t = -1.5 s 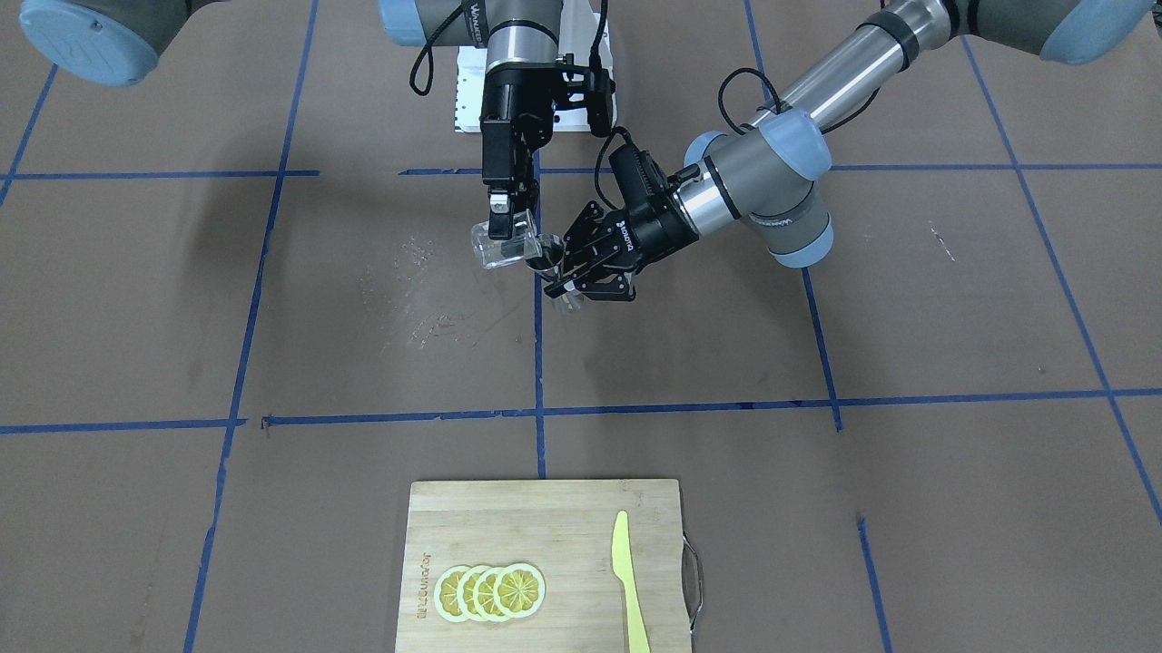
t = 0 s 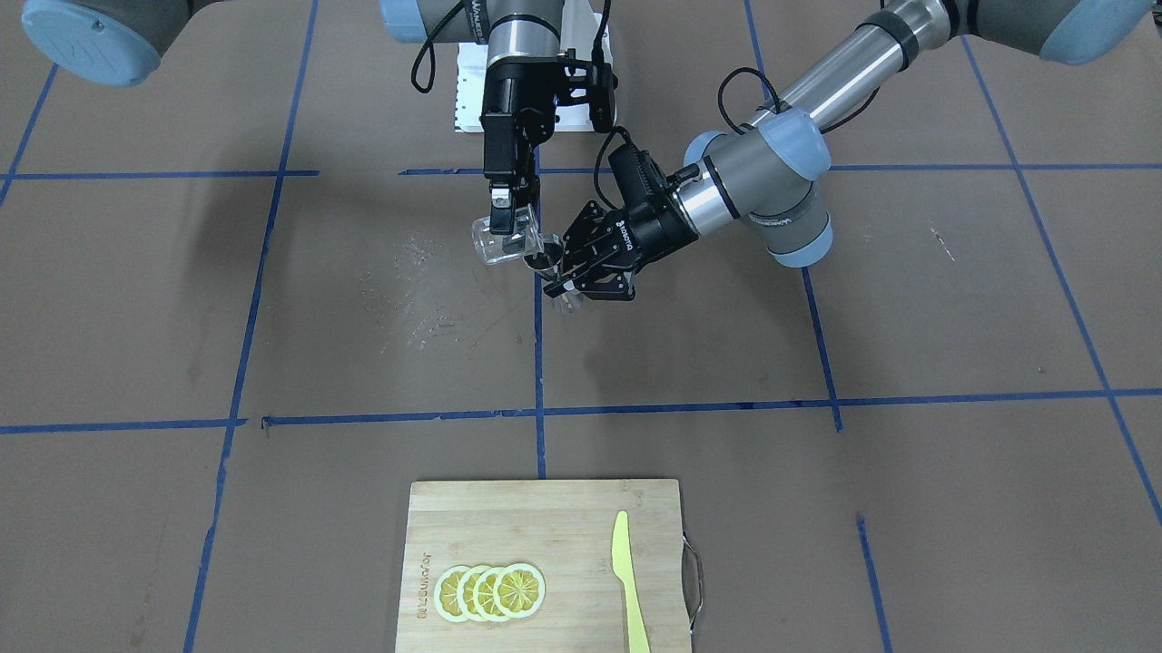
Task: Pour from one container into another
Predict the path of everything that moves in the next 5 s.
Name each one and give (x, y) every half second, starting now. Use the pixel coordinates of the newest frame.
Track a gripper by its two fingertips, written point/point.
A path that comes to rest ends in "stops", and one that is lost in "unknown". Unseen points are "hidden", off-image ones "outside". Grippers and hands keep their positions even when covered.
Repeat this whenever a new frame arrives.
clear glass measuring cup: (507, 238) (495, 223) (478, 213) (449, 214) (442, 216) (438, 217) stops
steel jigger: (557, 274) (557, 272) (559, 269) (563, 267) (611, 262) (663, 258) (716, 253) (772, 238) (810, 218) (843, 212) (875, 217)
robot's left gripper: (546, 293)/(542, 280) (547, 293)/(544, 280) (551, 291)/(547, 278) (554, 290)/(550, 277) (564, 282)/(560, 269) (613, 259)/(607, 245) (703, 274)/(692, 262) (759, 267)/(746, 257) (798, 240)/(784, 234) (844, 232)/(829, 229) (878, 239)/(862, 237)
robot's right gripper: (510, 254)/(498, 235) (510, 239)/(492, 220) (485, 224)/(457, 209) (464, 229)/(426, 217) (449, 236)/(408, 226) stops

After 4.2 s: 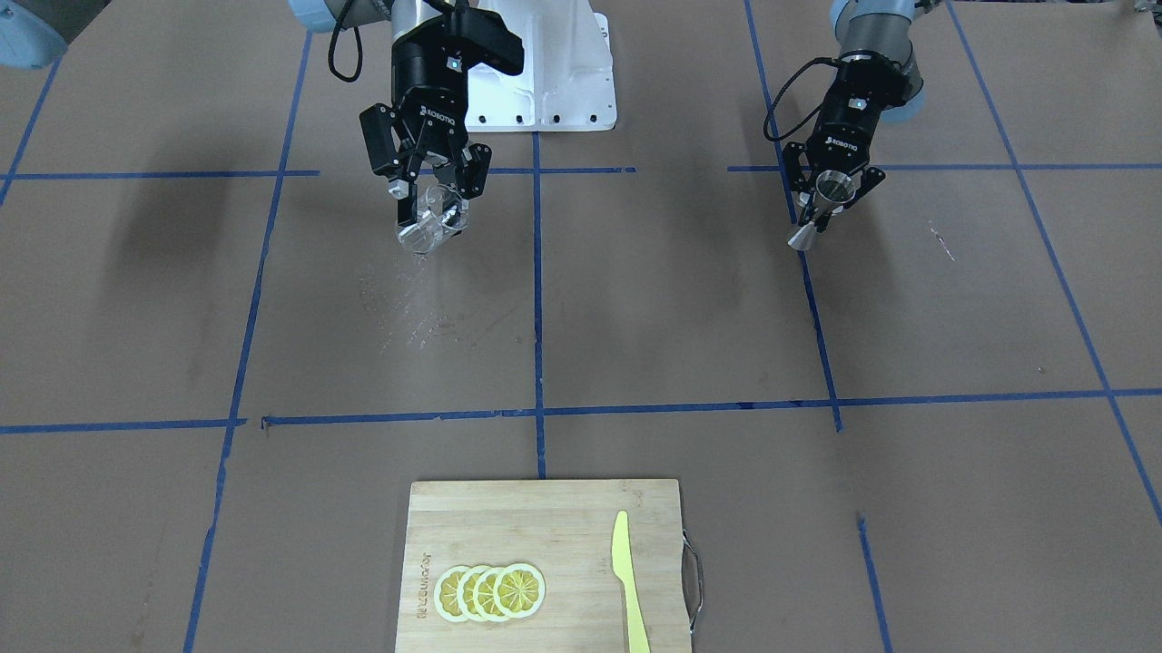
steel jigger: (822, 209) (860, 215) (874, 216) (872, 213) (861, 214) (850, 215) (839, 216) (838, 219) stops
robot's left gripper: (817, 232)/(802, 227) (865, 237)/(849, 235) (878, 239)/(863, 237) (873, 235)/(857, 233) (861, 234)/(847, 232) (846, 235)/(832, 232) (836, 236)/(822, 232) (831, 239)/(818, 235) stops

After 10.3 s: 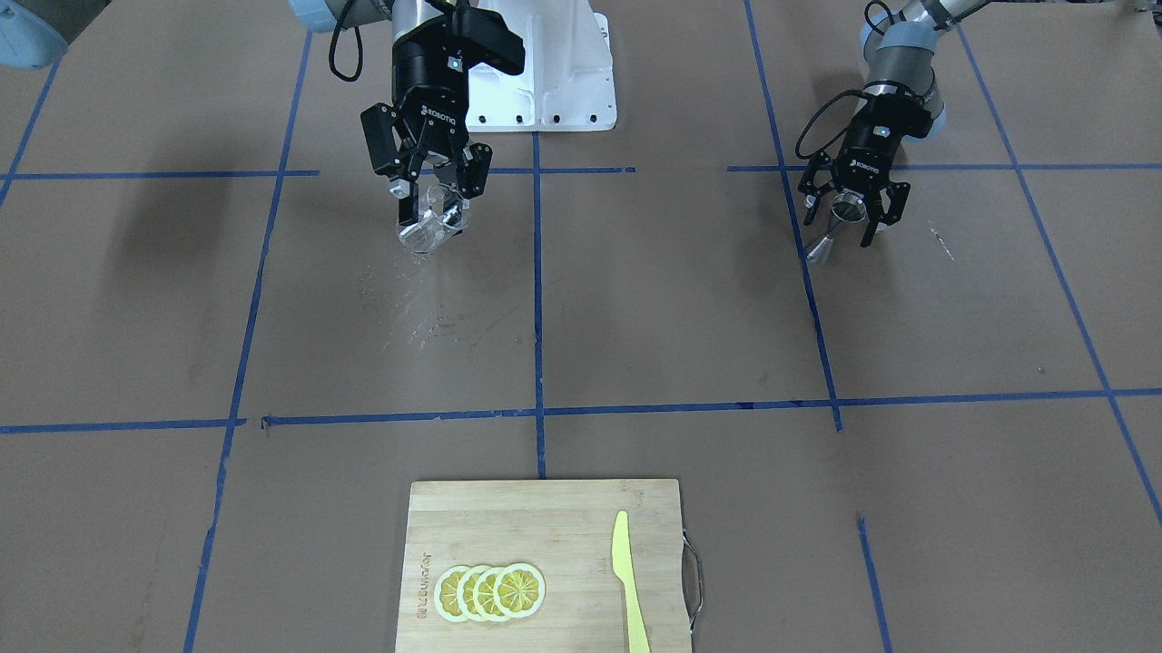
clear glass measuring cup: (432, 219) (432, 219) (432, 219) (433, 219) (433, 219) (435, 219) (437, 218) (440, 216) (441, 217) (434, 220) (407, 231)
robot's left gripper: (860, 247)/(810, 228) (870, 242)/(813, 219) (870, 234)/(814, 210) (881, 223)/(823, 195) (915, 216)/(855, 184) (987, 241)/(920, 206) (1118, 298)/(1038, 267) outside outside outside outside
robot's right gripper: (447, 235)/(406, 225) (447, 235)/(406, 224) (447, 235)/(406, 224) (447, 235)/(406, 224) (448, 234)/(407, 224) (448, 234)/(407, 224) (448, 235)/(407, 225) (455, 231)/(411, 223) (460, 230)/(416, 225) (456, 233)/(411, 228) (426, 243)/(380, 242)

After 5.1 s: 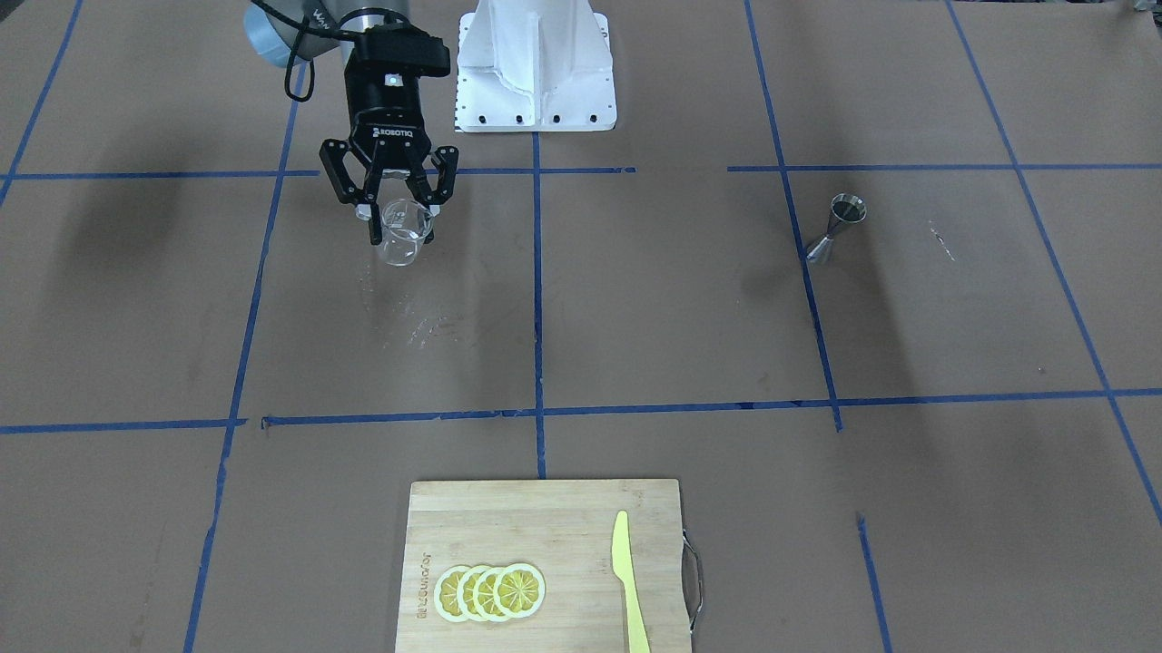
clear glass measuring cup: (403, 232) (349, 254) (294, 276) (239, 297) (234, 293) (230, 294) (225, 296) (218, 296) (212, 296) (210, 296) (222, 298)
robot's right gripper: (419, 244)/(373, 245) (350, 265)/(305, 267) (302, 297)/(260, 298) (254, 315)/(216, 315) (251, 306)/(214, 307) (247, 309)/(210, 309) (242, 312)/(206, 312) (238, 314)/(200, 313) (249, 307)/(181, 305) (256, 306)/(189, 304) (264, 307)/(203, 307)

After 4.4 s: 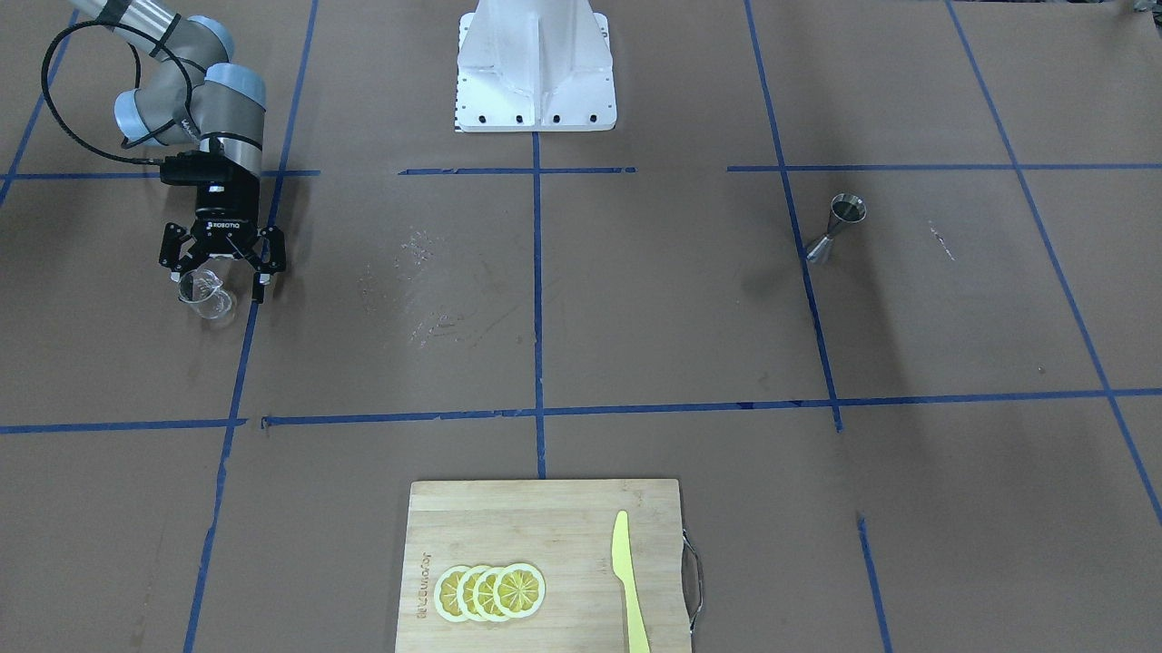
clear glass measuring cup: (207, 296) (218, 298) (230, 300) stops
robot's right gripper: (253, 306)/(185, 305) (265, 306)/(200, 305) (256, 311)/(209, 311) (264, 305)/(197, 304) (263, 287)/(189, 286) (254, 301)/(173, 300) (154, 372)/(63, 376) outside outside outside outside

